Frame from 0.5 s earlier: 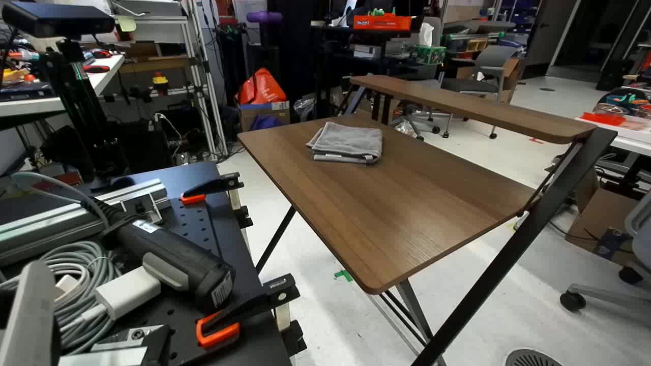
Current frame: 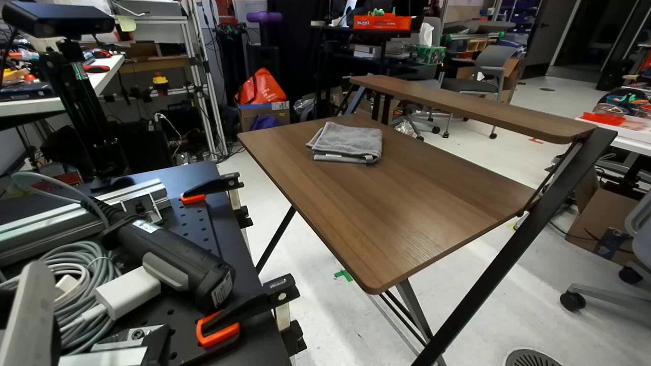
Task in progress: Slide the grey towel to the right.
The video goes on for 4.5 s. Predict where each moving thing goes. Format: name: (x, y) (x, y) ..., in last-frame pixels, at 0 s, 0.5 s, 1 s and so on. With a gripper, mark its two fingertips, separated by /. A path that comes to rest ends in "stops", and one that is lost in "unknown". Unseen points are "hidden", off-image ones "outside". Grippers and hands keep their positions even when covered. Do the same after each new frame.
grey towel: (346, 142) (346, 142) (346, 142) (346, 142) (346, 142) (354, 146) (362, 149) (378, 158) (411, 178) (443, 198)
gripper: outside outside (302, 54)/(280, 42) (331, 118)/(315, 104) (343, 129)/(329, 115) (346, 139)/(333, 125) (350, 150)/(337, 137) (380, 164)/(366, 149) (429, 195)/(415, 174) (441, 176)/(427, 155)

